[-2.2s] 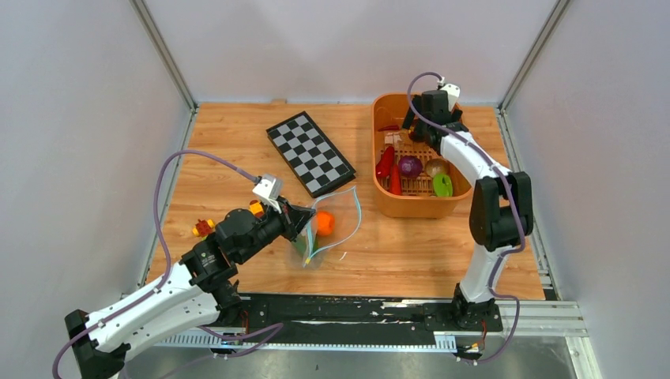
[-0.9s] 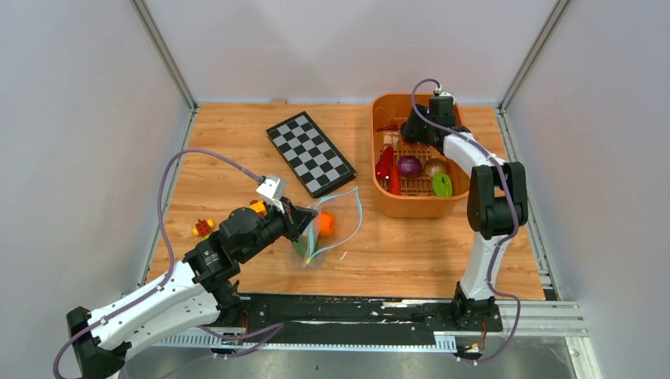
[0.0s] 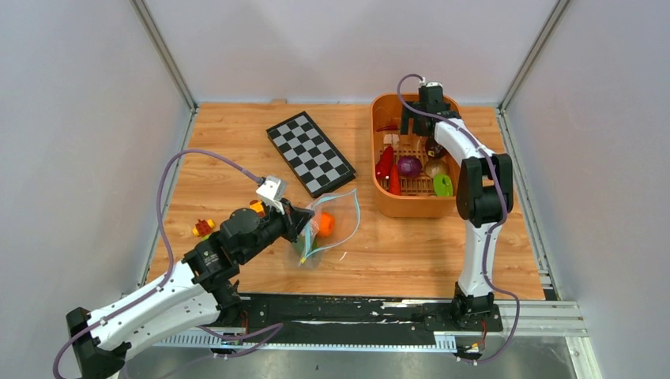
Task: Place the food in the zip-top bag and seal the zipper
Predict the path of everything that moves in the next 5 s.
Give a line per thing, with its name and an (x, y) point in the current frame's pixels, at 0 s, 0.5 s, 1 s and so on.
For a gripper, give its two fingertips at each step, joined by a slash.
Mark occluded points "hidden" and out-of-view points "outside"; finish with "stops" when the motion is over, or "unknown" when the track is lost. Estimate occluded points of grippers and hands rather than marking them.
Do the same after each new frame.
dark maroon plum: (434, 149) (434, 150) (433, 151) hidden (381, 164) (359, 196) (349, 208) (341, 220) (332, 231) (327, 242) hidden
robot's left gripper: (313, 211)/(313, 211) (317, 214)/(317, 214) (316, 213)/(316, 213) (314, 212)/(314, 212) (315, 212)/(315, 212) (316, 213)/(316, 213) (318, 213)/(318, 213) (317, 209)/(317, 209) (314, 208)/(314, 208) (331, 215)/(331, 215) (350, 229)/(350, 229)
robot's right gripper: (409, 130)/(437, 131) (424, 139)/(453, 139) (422, 153)/(446, 152) (413, 147)/(439, 148) (379, 163)/(402, 160) (349, 208)/(366, 195) (332, 228)/(352, 213) (325, 229)/(349, 210) (336, 224)/(360, 202) (362, 210)/(392, 199) (392, 199)/(423, 198)

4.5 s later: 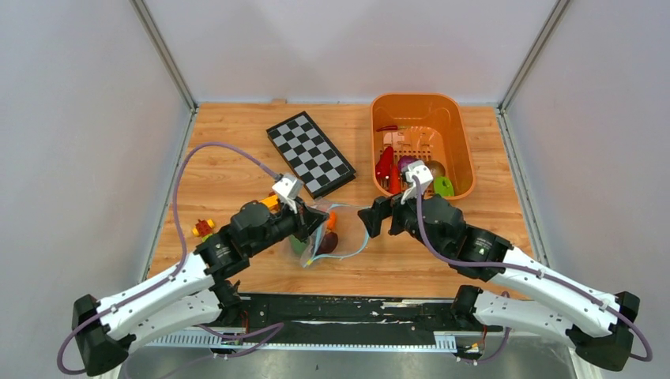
dark green vegetable: (301, 244) (302, 244) (302, 244) (299, 238) (300, 230) stops
robot's left gripper: (328, 215)/(328, 215) (350, 229)/(350, 229) (342, 233)/(342, 233) (334, 212)/(334, 212) (326, 197)/(326, 197) stops
robot's right gripper: (360, 211)/(390, 199) (392, 199)/(424, 198) (402, 168)/(431, 172) (405, 145)/(430, 150) (400, 129)/(412, 135) (401, 121)/(411, 129) (398, 122)/(405, 131) (398, 124)/(401, 128) (392, 123)/(395, 127) (393, 124)/(393, 124) (392, 130)/(394, 132)

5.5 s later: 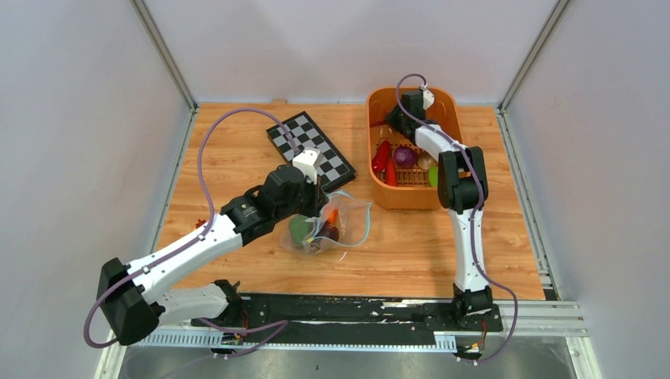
small red chili: (380, 122) (379, 123) (379, 125) (379, 128) (381, 132) (385, 137) (393, 140) (389, 145) (361, 182) (353, 203) (342, 205)
dark green vegetable: (301, 228) (301, 228) (301, 228) (301, 228) (300, 228) (299, 228) (299, 229) (298, 230) (301, 231) (312, 236) (315, 237)
robot's right gripper: (389, 118)/(395, 122) (385, 120)/(392, 123) (385, 122)/(392, 124) (387, 123)/(389, 124) (386, 127)/(393, 129) (390, 128)/(393, 128) (394, 129)/(397, 130) (397, 122)/(401, 123) (350, 173)/(352, 171) (343, 200)/(343, 195) (340, 212)/(340, 191)

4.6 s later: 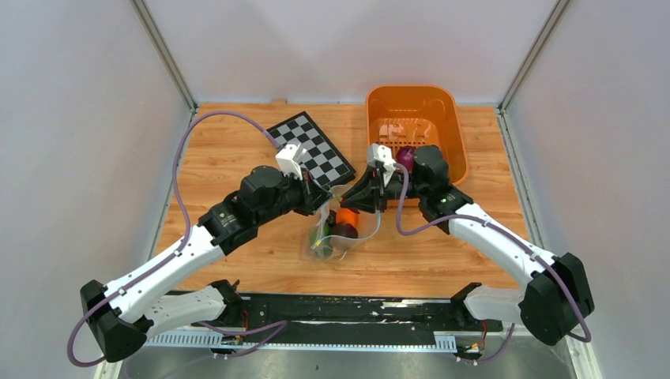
orange plastic basket: (416, 144) (416, 144) (416, 144) (416, 145) (414, 169) (414, 180) stops
dark maroon plum: (343, 236) (340, 233) (337, 233) (331, 236) stops
small red chili: (349, 207) (340, 205) (339, 205) (337, 207) (336, 207) (336, 207) (335, 207) (336, 208) (336, 208) hidden hidden
purple onion: (408, 157) (408, 157) hidden hidden (403, 184) (404, 185) (406, 184) (404, 178) (393, 173) (375, 181) (355, 202)
dark red pepper: hidden hidden hidden (379, 167) (378, 196) (378, 209) (378, 209) (378, 209) (378, 209) hidden hidden
red-orange carrot: hidden hidden hidden (389, 173) (390, 200) (390, 213) stops
robot's left gripper: (331, 194)/(331, 194) (331, 193)/(331, 193) (329, 193)/(329, 193) (320, 196)/(320, 196) (318, 196)/(318, 196) (317, 197)/(317, 197) (315, 197)/(315, 197) (316, 198)/(316, 198) (319, 200)/(319, 200) (321, 198)/(321, 198) (325, 201)/(325, 201)
robot's right gripper: (340, 202)/(340, 197) (341, 211)/(341, 189) (377, 139)/(399, 133) (389, 184)/(411, 183) (392, 220)/(418, 216) (396, 180)/(425, 183) (395, 185)/(418, 186) (396, 175)/(417, 177) (379, 175)/(398, 173) (359, 202)/(369, 185) (345, 228)/(350, 205)

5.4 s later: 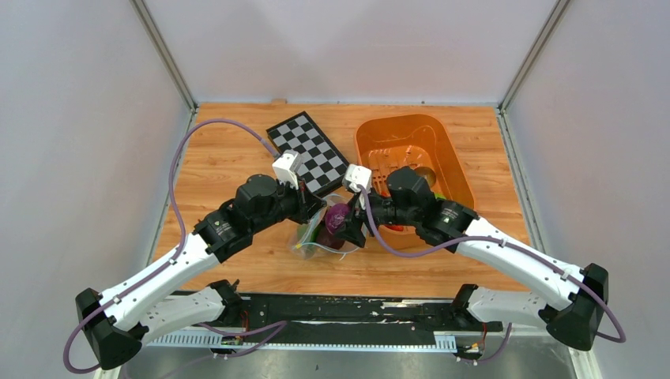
purple onion: (338, 219) (337, 220) (333, 230) (335, 232) (333, 233) stops
brown kiwi: (424, 177) (424, 177) (424, 177) hidden hidden hidden hidden (411, 173) (412, 172) (408, 172) (400, 165)
robot's left gripper: (325, 201)/(325, 201) (321, 199)/(321, 199) (318, 198)/(318, 198) stops
robot's right gripper: (335, 232)/(344, 209) (334, 223)/(349, 198) (338, 213)/(357, 184) (385, 180)/(417, 173) (408, 190)/(439, 190) (409, 189)/(437, 188) (396, 168)/(423, 167) (402, 170)/(427, 170) (402, 172)/(423, 172) (398, 178)/(418, 178) (392, 161)/(413, 160)

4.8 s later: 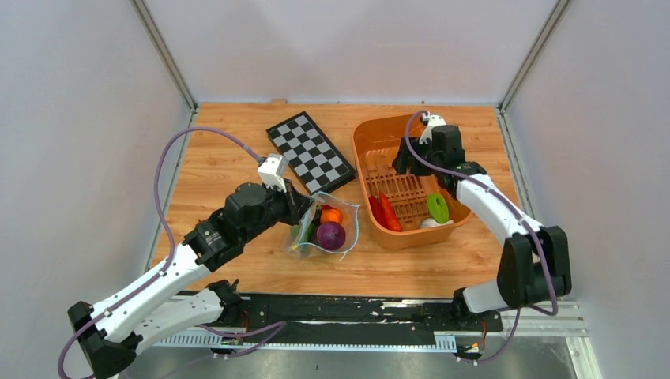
brown kiwi: (404, 164) (390, 165) (370, 187) (345, 206) (328, 215) (326, 215) hidden hidden (332, 213) stops
robot's right gripper: (394, 164)/(415, 163) (378, 174)/(392, 168) (363, 201)/(369, 184) (343, 230)/(344, 205) (327, 236)/(334, 213) (317, 223)/(330, 197) (321, 221)/(335, 191) (386, 178)/(415, 169) (379, 218)/(406, 209) (374, 223)/(393, 217) (378, 215)/(396, 210)

